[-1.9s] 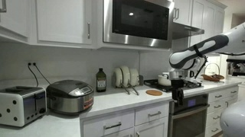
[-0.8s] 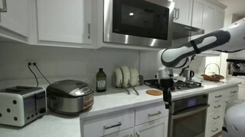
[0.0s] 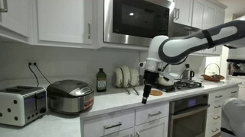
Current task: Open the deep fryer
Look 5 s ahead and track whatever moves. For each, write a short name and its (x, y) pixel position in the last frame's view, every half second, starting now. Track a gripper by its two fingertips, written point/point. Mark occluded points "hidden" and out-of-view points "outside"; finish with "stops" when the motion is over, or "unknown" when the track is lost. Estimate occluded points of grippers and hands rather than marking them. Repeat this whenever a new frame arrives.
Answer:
gripper: (145, 98)/(144, 103) (130, 88)/(125, 93) (119, 83)/(112, 88) (115, 76)/(106, 80) (113, 74)/(104, 78) (112, 75)/(103, 80) (110, 76)/(99, 80) (104, 74)/(93, 78) (99, 76)/(88, 80) (97, 76)/(85, 80) (94, 75)/(85, 78)

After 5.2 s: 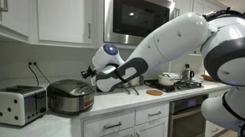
gripper: (92, 76)/(85, 77) (85, 78)/(85, 78) (83, 81)/(83, 81) (83, 82)/(83, 82) (82, 82)/(82, 82) (81, 81)/(80, 81) (81, 82)/(81, 82) (80, 82)/(80, 82) (80, 82)/(80, 82) (80, 82)/(80, 82) (78, 76)/(78, 76)

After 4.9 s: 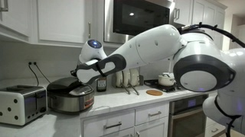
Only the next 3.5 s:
black hinged deep fryer lid: (67, 84) (64, 78) (60, 71) stops
gripper: (78, 77)/(78, 77) (74, 69)/(74, 69) (71, 62)/(71, 62) (72, 54)/(72, 54) (80, 54)/(80, 54) (92, 56)/(92, 56) (103, 61)/(103, 61) (108, 61)/(108, 61)

